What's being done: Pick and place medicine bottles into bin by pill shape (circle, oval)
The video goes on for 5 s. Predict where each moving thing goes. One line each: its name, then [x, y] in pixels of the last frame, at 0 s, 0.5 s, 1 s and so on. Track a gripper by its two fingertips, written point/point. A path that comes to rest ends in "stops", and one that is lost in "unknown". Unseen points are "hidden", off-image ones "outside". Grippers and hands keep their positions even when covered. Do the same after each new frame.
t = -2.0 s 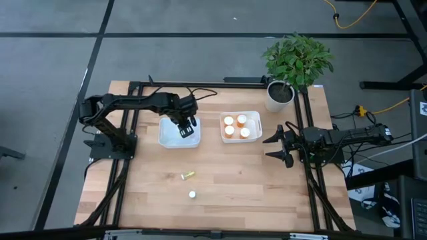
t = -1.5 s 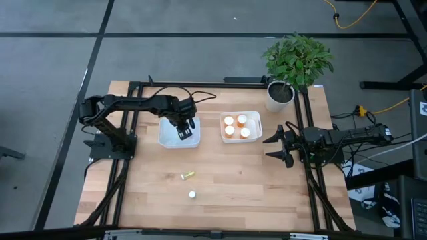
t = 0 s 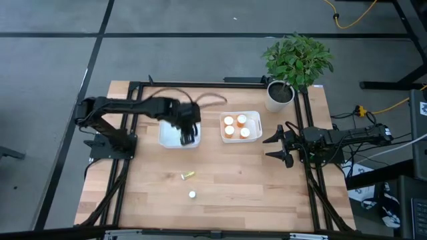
robot's left gripper: [192, 126]/[194, 132] [202, 169]/[203, 176] [203, 185]/[204, 192] [195, 185]/[198, 197] [192, 188]/[195, 200] [192, 188]/[195, 200] [194, 191]/[197, 197] [189, 162]/[191, 167] [174, 129]/[176, 133] [168, 130]/[170, 134] [169, 127]/[171, 131]

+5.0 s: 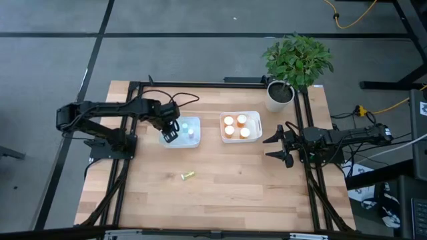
robot's left gripper: [169, 127]/[171, 131] [171, 128]/[173, 131] [171, 126]/[173, 130] [171, 125]/[174, 131] [173, 119]/[177, 126] [183, 130]/[186, 138] [194, 158]/[197, 166] [187, 177]/[190, 184] [175, 181]/[179, 188] [176, 172]/[182, 183] [179, 171]/[184, 181]

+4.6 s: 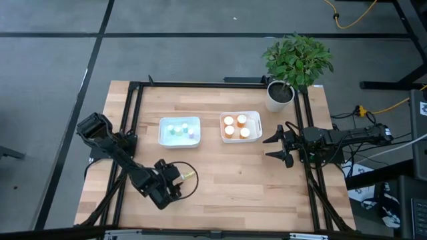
robot's left gripper: [177, 172]/[183, 183] [180, 170]/[184, 181] [183, 167]/[188, 178] [182, 170]/[186, 179] [181, 171]/[185, 181] [182, 172]/[185, 180] [184, 173]/[186, 178] [181, 162]/[184, 166] [179, 145]/[182, 148] [169, 135]/[173, 138] [167, 136]/[171, 139]

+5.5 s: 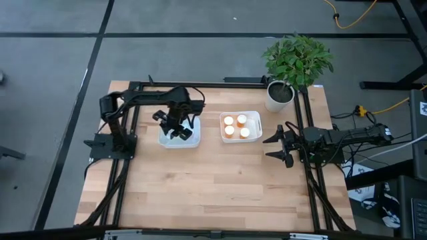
robot's left gripper: [166, 136]/[170, 139] [166, 136]/[170, 139] [167, 138]/[170, 141] [166, 139]/[170, 142] [166, 139]/[170, 142] [166, 139]/[171, 142] [171, 134]/[177, 138] [187, 128]/[189, 136] [178, 122]/[179, 129] [170, 122]/[172, 129] [171, 128]/[172, 136]

